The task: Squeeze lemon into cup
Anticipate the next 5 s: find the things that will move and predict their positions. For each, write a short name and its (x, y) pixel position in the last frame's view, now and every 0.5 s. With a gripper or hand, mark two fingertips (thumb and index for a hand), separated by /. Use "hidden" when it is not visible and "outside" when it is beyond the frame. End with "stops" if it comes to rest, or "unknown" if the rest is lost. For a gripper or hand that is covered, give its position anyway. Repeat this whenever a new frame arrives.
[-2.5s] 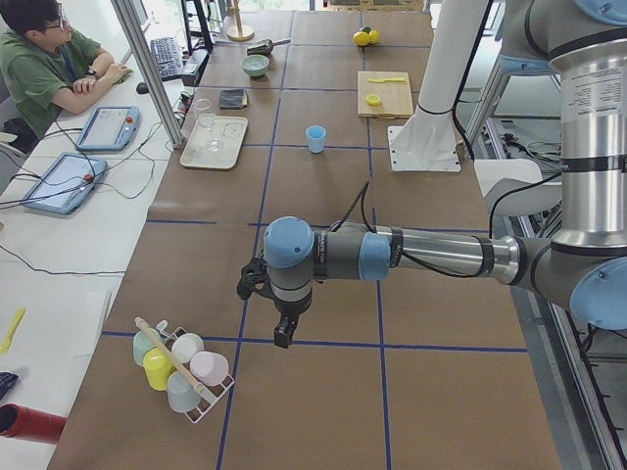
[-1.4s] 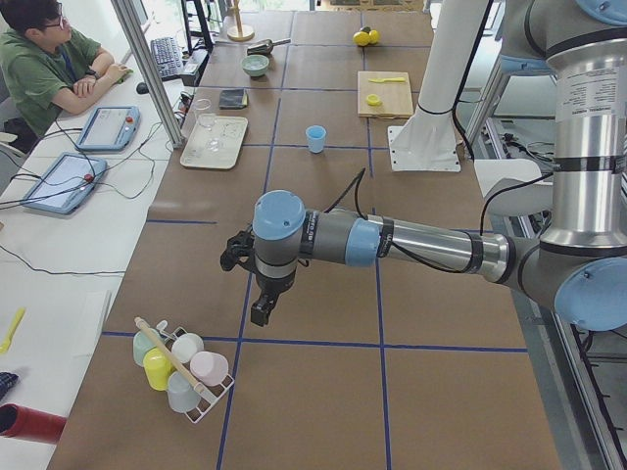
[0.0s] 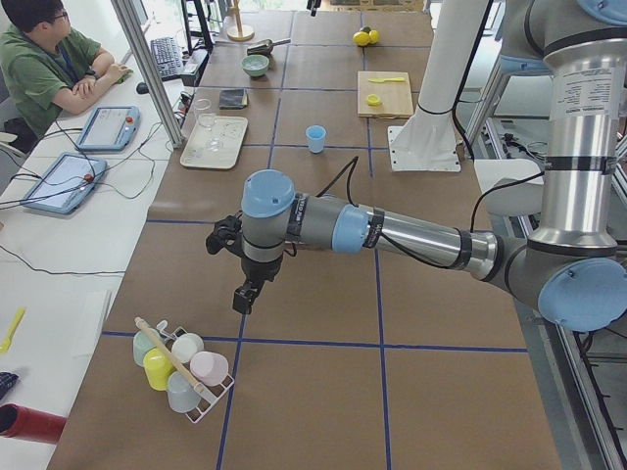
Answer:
hand on the left: (122, 67)/(129, 70) (122, 67)/(129, 70) (122, 67)/(129, 70) (122, 65)/(129, 68) (125, 66)/(132, 69) (133, 73)/(140, 75) (140, 79)/(147, 81) stops
hand on the right: (75, 87)/(77, 96) (75, 87)/(77, 96) (75, 87)/(77, 96) (75, 87)/(77, 96) (88, 81)/(92, 88) (119, 67)/(126, 70) (150, 53)/(161, 52) (160, 48)/(172, 46) (160, 50)/(171, 48) (159, 53)/(171, 53) (159, 56)/(170, 57)
robot's right gripper: (316, 22)/(312, 16) (329, 48)/(327, 40) (348, 77)/(346, 68) (361, 96)/(359, 84) (367, 102)/(365, 90) (367, 104)/(366, 93) (371, 106)/(369, 95) stops

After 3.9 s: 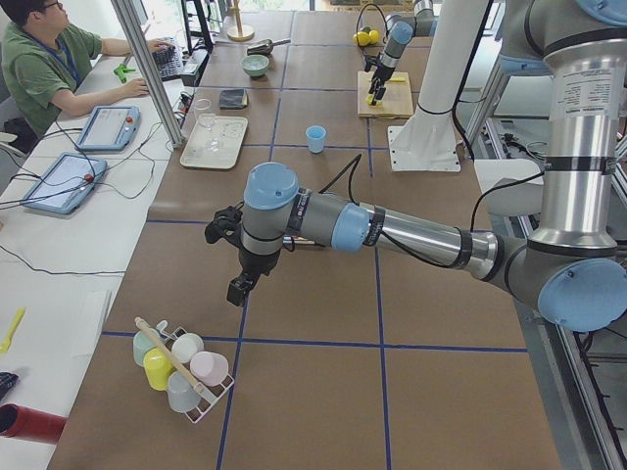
yellow lemon slice: (371, 99) (371, 99) (371, 99) (371, 99) (370, 98) (364, 96) (357, 94) (347, 96) (333, 103) (325, 112) (318, 122)
hand on the right: (160, 49)/(171, 47) (159, 52)/(171, 52) (159, 55)/(170, 56) (159, 59)/(169, 61) (159, 59)/(169, 61) (159, 59)/(169, 61) (159, 59)/(169, 61) (159, 59)/(169, 62) (159, 59)/(169, 62) (158, 57)/(169, 58) (157, 54)/(168, 54)
robot's right gripper: (373, 107)/(371, 97) (374, 108)/(371, 98) (374, 108)/(372, 99) (373, 107)/(372, 100) (373, 105)/(371, 98) (368, 99)/(367, 94) (360, 97)/(360, 91) (351, 98)/(352, 92) (334, 105)/(335, 99) (317, 121)/(320, 114) (315, 130)/(317, 124)

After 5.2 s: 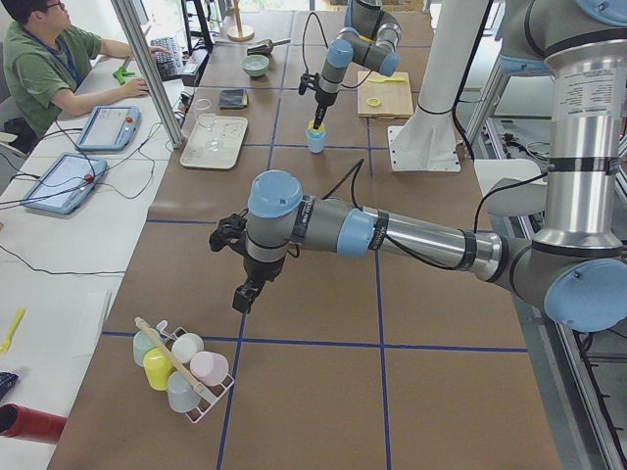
hand on the left: (143, 81)/(150, 83) (143, 81)/(150, 83) (143, 81)/(150, 83) (143, 81)/(150, 83) (143, 81)/(150, 83) (138, 76)/(145, 79) (131, 71)/(139, 74) (127, 69)/(135, 72) (126, 71)/(134, 74) (126, 73)/(134, 77) (122, 73)/(129, 78)
hand on the right: (157, 53)/(168, 52) (158, 50)/(169, 49) (159, 46)/(171, 46) (161, 43)/(173, 43) (96, 16)/(96, 12) (77, 15)/(72, 10) (64, 18)/(57, 13) (58, 21)/(49, 15) (65, 30)/(59, 27) (84, 62)/(84, 66) (94, 82)/(98, 90)
robot's left gripper: (246, 309)/(269, 281) (246, 309)/(269, 281) (244, 308)/(267, 280) (218, 280)/(248, 260) (229, 255)/(259, 237) (247, 250)/(267, 226) (264, 239)/(274, 216) (275, 240)/(278, 226) (269, 243)/(272, 230) (273, 246)/(276, 234) (277, 247)/(280, 235)
robot's right gripper: (316, 131)/(318, 124) (316, 132)/(319, 121) (313, 126)/(315, 111) (293, 92)/(289, 79) (284, 48)/(276, 37) (303, 22)/(299, 12) (311, 12)/(308, 3) stops

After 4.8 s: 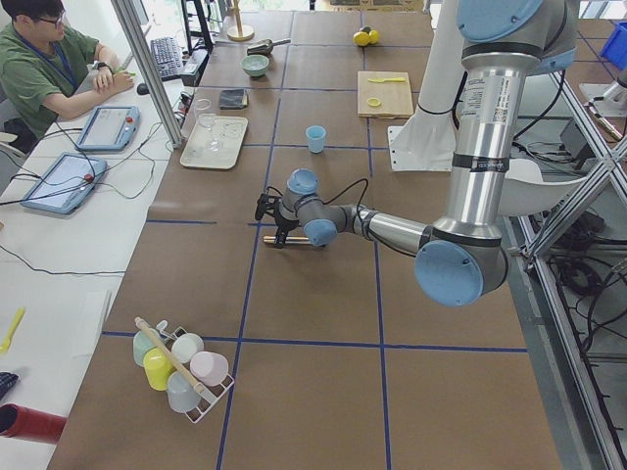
metal muddler with black tip: (294, 241) (294, 241) (294, 241) (288, 228) (276, 198) (268, 143) (283, 114) (297, 89) (302, 98) (307, 106) (309, 113)
hand on the left: (126, 74)/(133, 79) (115, 70)/(121, 74) (103, 66)/(108, 69) (96, 65)/(102, 68) (95, 69)/(101, 71) (96, 68)/(102, 71) (97, 65)/(103, 68) (98, 62)/(104, 65) (99, 64)/(105, 66) stops
robot's left gripper: (276, 247)/(279, 235) (278, 248)/(281, 236) (279, 247)/(281, 238) (277, 236)/(279, 229) (256, 186)/(260, 181) (255, 129)/(261, 124) (280, 82)/(287, 77) (290, 81)/(296, 77) (294, 94)/(300, 91) (299, 97)/(305, 94) (301, 107)/(306, 104)

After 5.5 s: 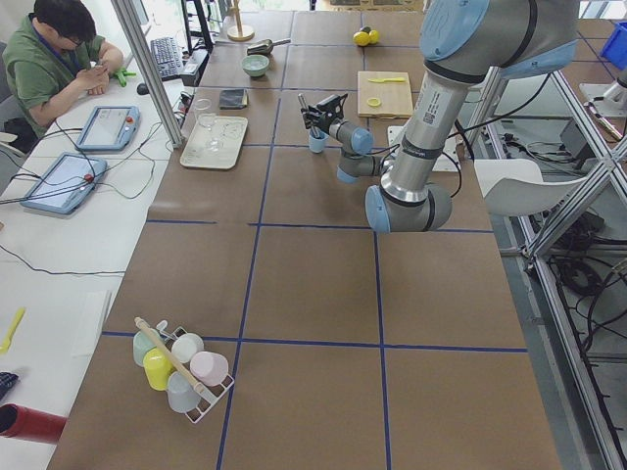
metal muddler with black tip: (311, 120) (301, 114) (292, 107) (285, 120) (281, 150) (276, 180) (279, 202) (288, 216) (298, 229) (300, 231) (302, 232)
robot's left gripper: (304, 110)/(309, 107) (300, 92)/(306, 89) (284, 92)/(290, 89) (271, 101)/(277, 98) (253, 136)/(258, 132) (250, 173)/(255, 169) (263, 212)/(266, 207) (269, 233)/(270, 226) (283, 235)/(283, 229) (288, 236)/(289, 229) (287, 238)/(289, 228)

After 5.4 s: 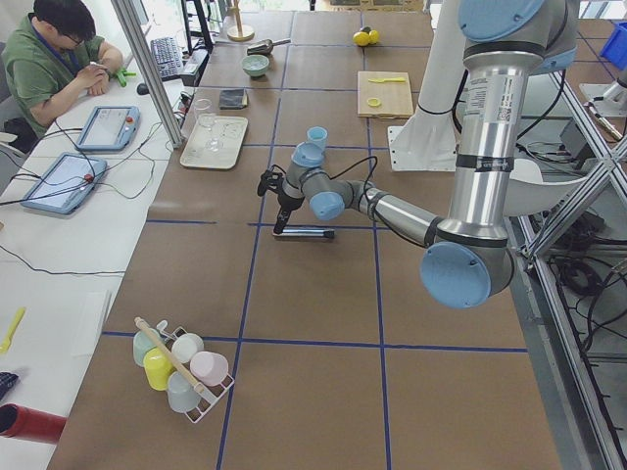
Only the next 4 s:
robot's left gripper: (279, 233)/(286, 214) (227, 261)/(246, 241) (254, 323)/(268, 291) (277, 336)/(286, 302) stops

